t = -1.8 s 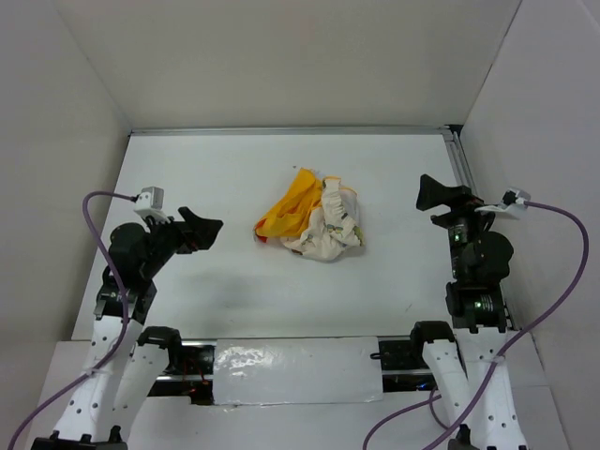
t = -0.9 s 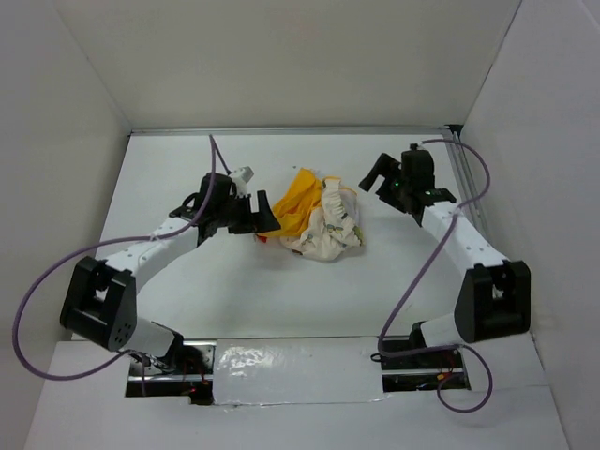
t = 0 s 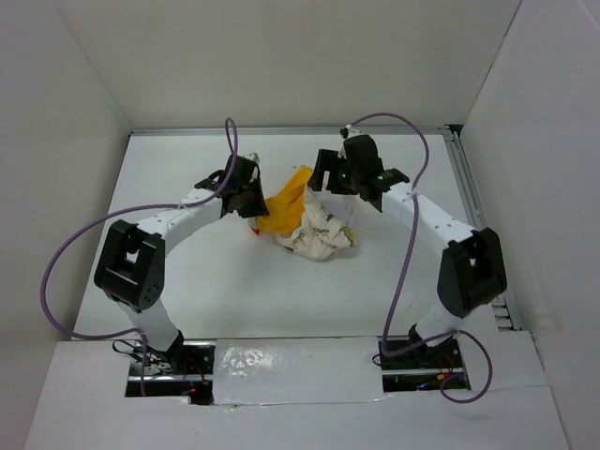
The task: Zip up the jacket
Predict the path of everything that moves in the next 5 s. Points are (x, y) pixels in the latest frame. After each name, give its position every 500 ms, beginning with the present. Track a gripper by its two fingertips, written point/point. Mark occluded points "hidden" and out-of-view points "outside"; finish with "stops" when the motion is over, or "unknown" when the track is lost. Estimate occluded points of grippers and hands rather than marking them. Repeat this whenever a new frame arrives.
yellow and cream patterned hooded jacket: (307, 216) (299, 219) (305, 178) (310, 160) (304, 229) (304, 229) (304, 228) (301, 216) (295, 214) (292, 214) (298, 216)
robot's left gripper: (266, 213)/(267, 213) (255, 225)/(257, 225) (235, 136)/(236, 136) (193, 184)/(203, 180) (198, 245)/(222, 228) (228, 262)/(253, 251) (228, 264)/(254, 253) (226, 266)/(252, 254) (223, 265)/(249, 253) (219, 267)/(245, 254) (221, 256)/(245, 241)
robot's right gripper: (310, 184)/(333, 186) (301, 202)/(327, 202) (360, 102)/(360, 102) (403, 150)/(422, 156) (392, 210)/(419, 226) (346, 255)/(373, 265) (327, 297)/(337, 297) (314, 239)/(314, 239) (299, 203)/(323, 208) (308, 252)/(338, 246) (301, 257)/(303, 256)

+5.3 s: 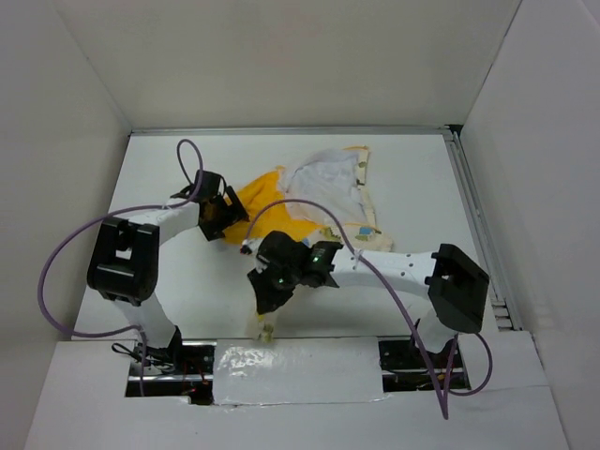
yellow and cream patterned hooded jacket: (304, 217) (301, 227) (299, 231) (302, 225) (305, 240) (306, 254) (306, 254) (298, 251) (284, 246) stops
robot's left gripper: (223, 234)/(246, 219) (217, 216)/(240, 201) (268, 259)/(294, 256) (271, 246)/(297, 236) (252, 205)/(277, 196) (236, 221)/(262, 211) (252, 247)/(278, 242) (256, 244)/(281, 237) (243, 249)/(268, 240) (237, 254)/(261, 244) (277, 268)/(299, 273)
robot's right gripper: (258, 313)/(263, 308) (260, 264)/(285, 253) (328, 238)/(357, 245) (311, 280)/(340, 282) (227, 316)/(251, 302) (337, 231)/(364, 241) (380, 252)/(405, 271) (386, 261)/(386, 261) (291, 242)/(310, 242) (306, 239)/(332, 240) (322, 210)/(344, 217)

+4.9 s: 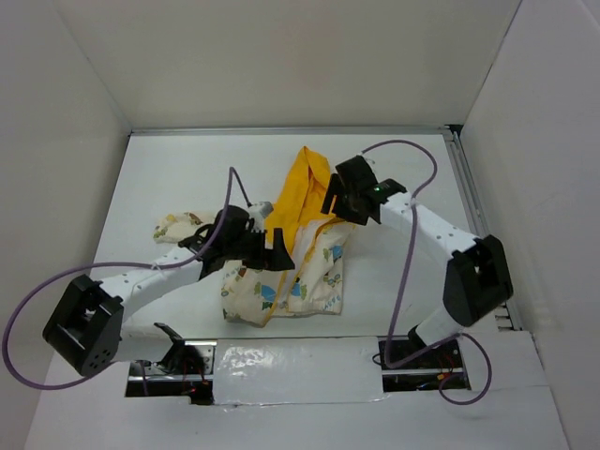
yellow and cream patterned hooded jacket: (281, 245) (281, 244) (280, 244) (279, 243) (279, 243) (279, 236) (277, 226) (274, 215) stops
robot's left gripper: (271, 262)/(293, 265) (290, 282)/(310, 287) (293, 282)/(313, 287) (289, 277)/(314, 285) (257, 273)/(285, 271) (237, 292)/(266, 284) (249, 262)/(276, 254) (241, 271)/(267, 265) (242, 273)/(268, 268) (242, 273)/(268, 268) (246, 273)/(273, 271)
robot's right gripper: (324, 211)/(348, 219) (332, 200)/(332, 200) (301, 182)/(301, 182) (289, 177)/(313, 180) (345, 219)/(371, 227) (333, 264)/(337, 265) (338, 214)/(351, 219) (311, 236)/(330, 233) (303, 252)/(321, 246) (314, 250)/(318, 249) (315, 241)/(316, 241)

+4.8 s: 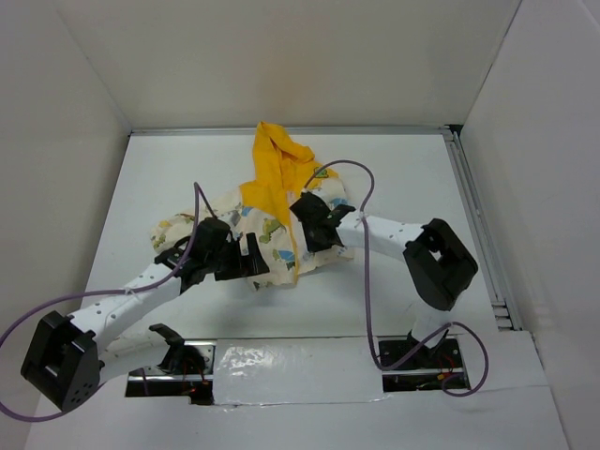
yellow and cream patterned hooded jacket: (274, 214) (275, 214) (276, 214) (277, 215) (279, 215) (279, 216) (279, 216) (279, 218) (284, 228) (287, 231) (289, 232)
robot's left gripper: (242, 273)/(268, 269) (263, 268)/(290, 270) (276, 274)/(301, 279) (287, 275)/(288, 275) (282, 263)/(282, 263) (278, 265)/(278, 265) (276, 267)/(277, 267) (277, 260)/(277, 260) (284, 245)/(285, 245) (284, 250)/(285, 250) (286, 250)/(286, 250)
robot's right gripper: (315, 247)/(316, 247) (317, 240)/(319, 240) (318, 245)/(320, 245) (319, 246)/(321, 246) (325, 247)/(332, 246) (319, 256)/(333, 254) (325, 257)/(325, 256) (318, 244)/(318, 244) (302, 250)/(302, 250) (302, 251)/(302, 251) (303, 257)/(303, 257)

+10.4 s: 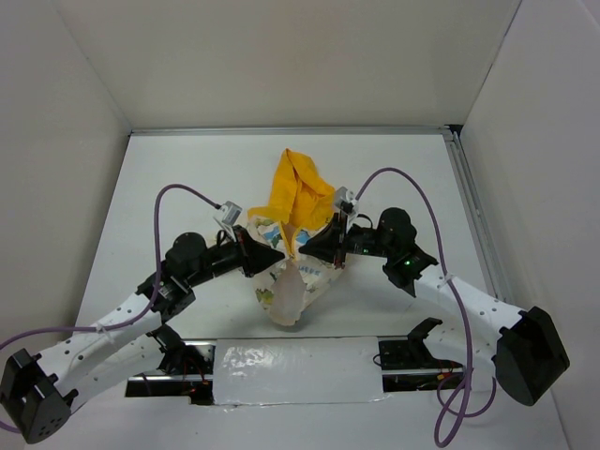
robot's left gripper: (283, 253)/(284, 253) (285, 258)/(286, 258) (286, 261)/(287, 261) (288, 266)/(288, 266) (285, 269)/(285, 269) (281, 253)/(282, 253) (279, 254)/(279, 254) (279, 254)/(280, 254) (280, 257)/(280, 256) (281, 268)/(281, 268) (282, 264)/(283, 264)
robot's right gripper: (299, 248)/(299, 248) (297, 249)/(297, 249) (303, 250)/(303, 250) (302, 246)/(302, 246) (298, 253)/(304, 245) (292, 267)/(321, 252) (290, 266)/(319, 251) (291, 257)/(301, 252) (290, 260)/(291, 259) (300, 249)/(315, 241) (290, 270)/(299, 263)

